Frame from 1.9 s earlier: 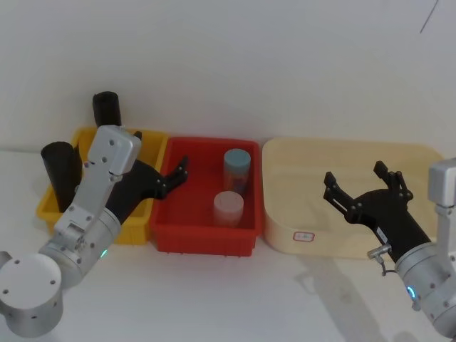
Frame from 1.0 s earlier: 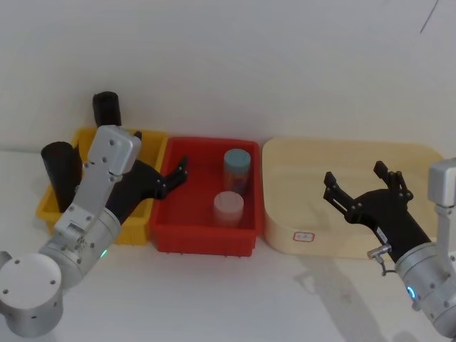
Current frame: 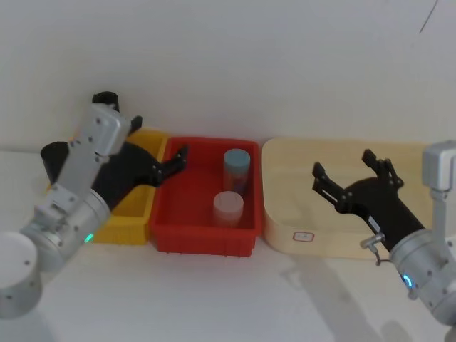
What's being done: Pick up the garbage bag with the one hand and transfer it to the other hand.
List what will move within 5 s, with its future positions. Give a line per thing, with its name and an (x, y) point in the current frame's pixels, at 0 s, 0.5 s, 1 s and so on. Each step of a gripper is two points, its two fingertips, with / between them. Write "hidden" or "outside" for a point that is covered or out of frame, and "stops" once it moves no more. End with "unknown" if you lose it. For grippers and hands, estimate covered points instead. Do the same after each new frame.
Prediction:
robot's left gripper: (144, 116)/(189, 144) (83, 92)/(130, 124) outside/(47, 125) outside/(14, 148) outside/(27, 155) (18, 144)/(59, 159) (33, 146)/(72, 161) (62, 147)/(99, 163) (70, 149)/(107, 167) stops
robot's right gripper: (315, 163)/(363, 149) (268, 140)/(316, 123) (229, 143)/(277, 126) (205, 153)/(251, 135) (193, 150)/(238, 132) (187, 149)/(232, 130) (188, 150)/(231, 132) (186, 150)/(228, 132) (184, 152)/(226, 134) (186, 152)/(227, 134) (192, 169)/(231, 149)

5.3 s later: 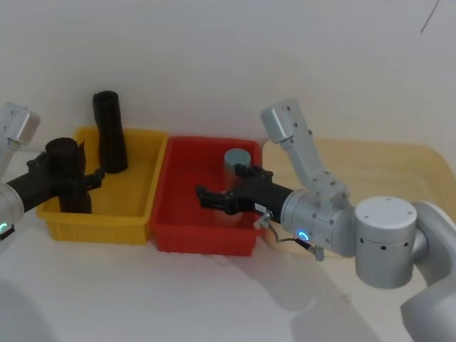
black garbage bag roll: (70, 176) (70, 176) (70, 176) (70, 176) (70, 176) (70, 176) (73, 177) (75, 177) (76, 172) (88, 136) (117, 89)
small jar with pink lid: (229, 209) (229, 209) (229, 209) (229, 209) (229, 209) (229, 209) (228, 209) (228, 209) (229, 205) (242, 174) (271, 132)
robot's left gripper: (68, 151)/(106, 169) (68, 151)/(106, 169) (68, 151)/(106, 169) (68, 151)/(106, 169) (68, 151)/(106, 169) (68, 151)/(106, 169) (73, 152)/(102, 167) (78, 155)/(96, 164) (79, 152)/(96, 160) (88, 106)/(105, 116) (121, 50)/(138, 62)
robot's right gripper: (196, 188)/(234, 166) (200, 199)/(234, 176) (205, 203)/(238, 180) (209, 209)/(241, 186) (208, 212)/(239, 189) (211, 209)/(233, 194) (212, 209)/(232, 194) (212, 209)/(232, 194) (212, 206)/(233, 191) (222, 170)/(244, 153) (253, 122)/(277, 104)

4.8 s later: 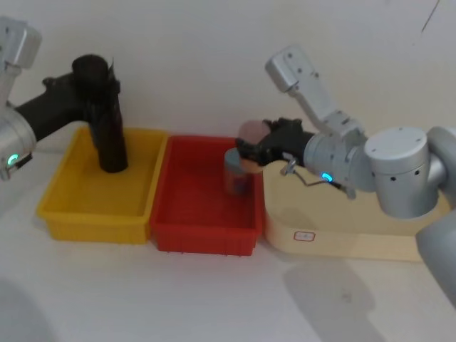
black garbage bag roll: (99, 103) (145, 68) (200, 65) (231, 80) (232, 86) (230, 89) (250, 101) (279, 110) (305, 116) (311, 118) (313, 119)
small jar with pink lid: (253, 147) (299, 110) (353, 108) (398, 135) (406, 161) (397, 179) (395, 183) stops
robot's left gripper: (104, 69)/(121, 80) (152, 34)/(168, 46) (211, 32)/(224, 46) (243, 49)/(255, 63) (242, 55)/(253, 69) (238, 58)/(250, 71) (256, 71)/(267, 81) (300, 81)/(310, 90) (318, 87)/(329, 97) (323, 89)/(333, 99) (324, 90)/(335, 100)
robot's right gripper: (238, 137)/(262, 120) (282, 105)/(308, 87) (337, 102)/(366, 85) (388, 131)/(417, 118) (390, 150)/(419, 139) (380, 157)/(423, 143) (374, 153)/(417, 138) (358, 149)/(400, 131) (350, 155)/(390, 137) (343, 165)/(379, 148) (336, 168)/(372, 147)

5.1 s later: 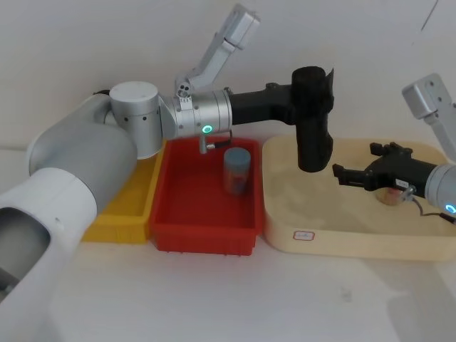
robot's right gripper: (334, 166)/(369, 145) (322, 153)/(356, 131) (313, 147)/(346, 123) (307, 146)/(340, 121) (302, 147)/(334, 122) (295, 145)/(326, 119) (286, 146)/(316, 119) (278, 146)/(307, 119) (280, 141)/(300, 123) (282, 139)/(297, 125) (281, 139)/(296, 126)

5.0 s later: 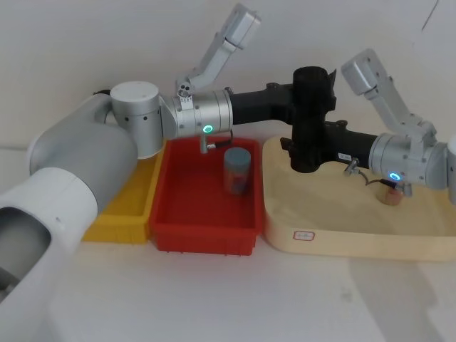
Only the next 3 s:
black garbage bag roll: (309, 119) (318, 117) (332, 115) (369, 120) (376, 149) (348, 198) (338, 204)
robot's right gripper: (281, 139)/(296, 126) (283, 138)/(298, 125) (306, 132)/(322, 120) (346, 134)/(364, 127) (360, 139)/(383, 130) (360, 143)/(394, 129) (361, 143)/(396, 129)

